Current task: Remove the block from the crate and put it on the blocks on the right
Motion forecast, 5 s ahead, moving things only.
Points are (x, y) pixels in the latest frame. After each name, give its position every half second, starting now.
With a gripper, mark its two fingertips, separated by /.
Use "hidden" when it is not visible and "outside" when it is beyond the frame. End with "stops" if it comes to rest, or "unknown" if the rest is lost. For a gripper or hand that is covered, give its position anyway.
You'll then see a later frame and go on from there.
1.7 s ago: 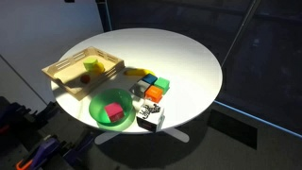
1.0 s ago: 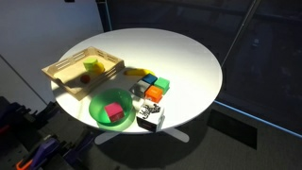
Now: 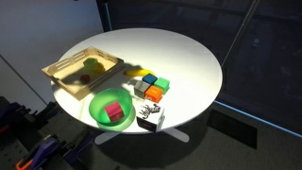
gripper: (104, 5)/(79, 2) (100, 15)/(76, 12) (104, 23)/(82, 21) (106, 27)/(85, 26) (107, 28)/(86, 27) (107, 31)/(86, 29) (107, 37)/(88, 36) (104, 43)/(86, 42) (97, 50)/(80, 48) (94, 59)/(78, 56) (94, 62)/(79, 59)

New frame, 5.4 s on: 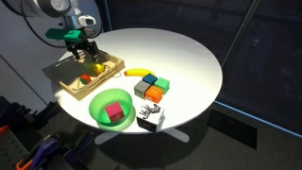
light green block: (91, 65) (91, 65) (91, 65) (91, 65) (91, 65) (91, 65) (91, 65) (92, 62) (94, 59) (101, 57) (108, 59)
gripper: (94, 61)/(79, 60) (96, 62)/(81, 60) (97, 61)/(83, 60) (96, 61)/(82, 59) (97, 62)/(83, 61) (95, 62)/(87, 61) (95, 62)/(87, 61) (95, 60)/(87, 59) (98, 55)/(89, 54) (104, 53)/(96, 52) (111, 58)/(103, 56)

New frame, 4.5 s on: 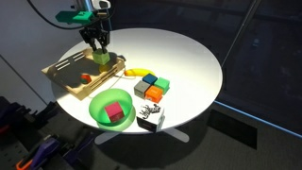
light green block: (101, 57) (109, 59) (116, 61) (122, 62) (128, 63) (133, 63) (134, 64) (134, 65) (140, 66) (144, 68) (145, 73)
yellow lemon: (104, 68) (99, 68) (94, 68) (99, 68) (99, 68) (94, 69) (97, 69) stops
gripper: (105, 53)/(96, 52) (112, 58)/(103, 56) (120, 58)/(111, 55) (126, 60)/(117, 56) (132, 60)/(124, 56) (138, 61)/(129, 57) (138, 61)/(130, 57) (138, 62)/(130, 58) (144, 62)/(135, 58) (149, 67)/(141, 63) (152, 72)/(144, 68)

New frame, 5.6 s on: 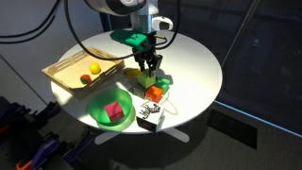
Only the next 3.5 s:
gripper: (151, 77)/(143, 72) (154, 76)/(140, 69) (154, 72)/(139, 65) (151, 61)/(136, 54) (142, 52)/(126, 44) (129, 46)/(113, 38) (110, 45)/(93, 36) (96, 44)/(79, 35)

